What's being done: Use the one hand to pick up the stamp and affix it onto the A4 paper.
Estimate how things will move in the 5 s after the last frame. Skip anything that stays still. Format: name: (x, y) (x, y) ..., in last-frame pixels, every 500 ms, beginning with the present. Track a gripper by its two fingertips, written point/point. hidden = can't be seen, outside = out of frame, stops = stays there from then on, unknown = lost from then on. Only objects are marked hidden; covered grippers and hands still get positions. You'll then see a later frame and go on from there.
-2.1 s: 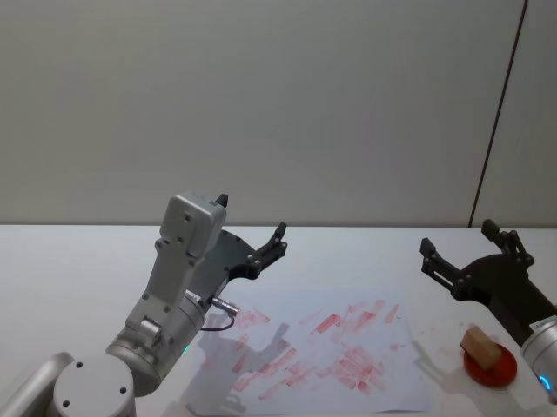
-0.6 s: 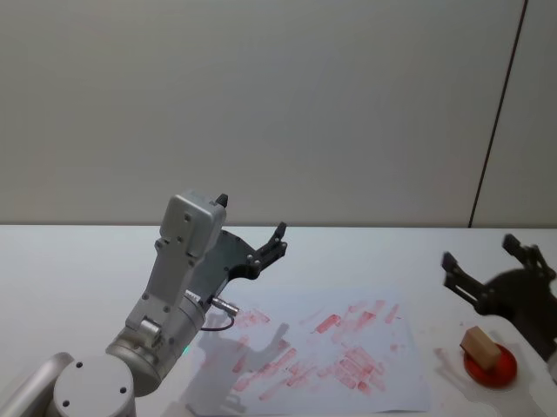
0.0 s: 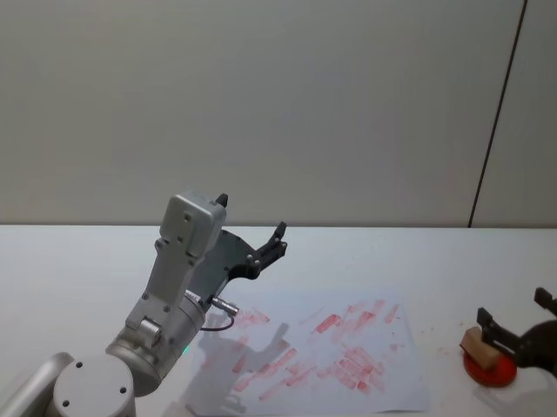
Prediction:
wooden block stamp: (480, 348) (480, 348) (480, 348) (480, 348) (480, 348) (480, 348) (480, 348) (480, 348) (474, 352) (469, 338) (435, 322)
robot's right gripper: (483, 315)/(538, 296) (478, 342)/(530, 319) (471, 364)/(520, 339) (462, 371)/(509, 345) (452, 368)/(498, 343) (447, 366)/(493, 340) (447, 365)/(494, 339) (454, 359)/(486, 341) (465, 354)/(477, 347) (464, 346)/(475, 340) (433, 307)/(444, 301)

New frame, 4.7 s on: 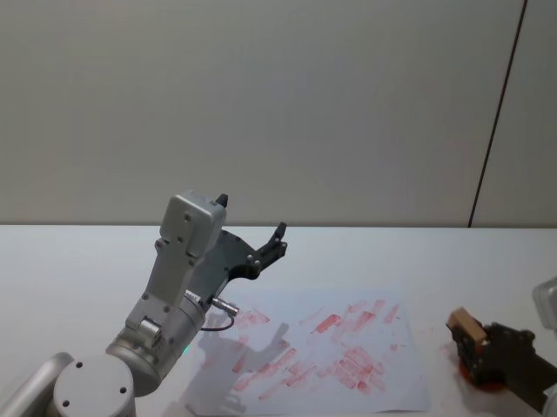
wooden block stamp: (466, 328) (414, 318) (368, 315) (343, 338) (339, 347) (336, 334) (341, 284) (408, 274) (460, 299) (473, 318) (485, 337)
robot's right gripper: (457, 330)/(468, 324) (409, 300)/(419, 293) (360, 320)/(369, 312) (336, 343)/(345, 334) (333, 353)/(342, 345) (331, 351)/(340, 343) (334, 287)/(344, 281) (399, 276)/(409, 270) (451, 301)/(463, 296) (472, 326)/(483, 321) (484, 345)/(495, 340)

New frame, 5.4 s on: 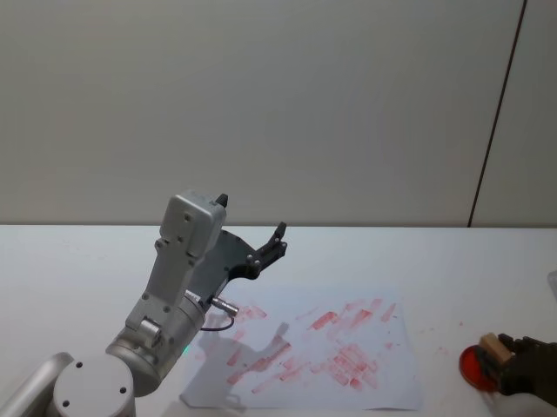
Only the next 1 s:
robot's right gripper: (480, 351)/(500, 341) (470, 358)/(511, 338) (467, 361)/(515, 338)

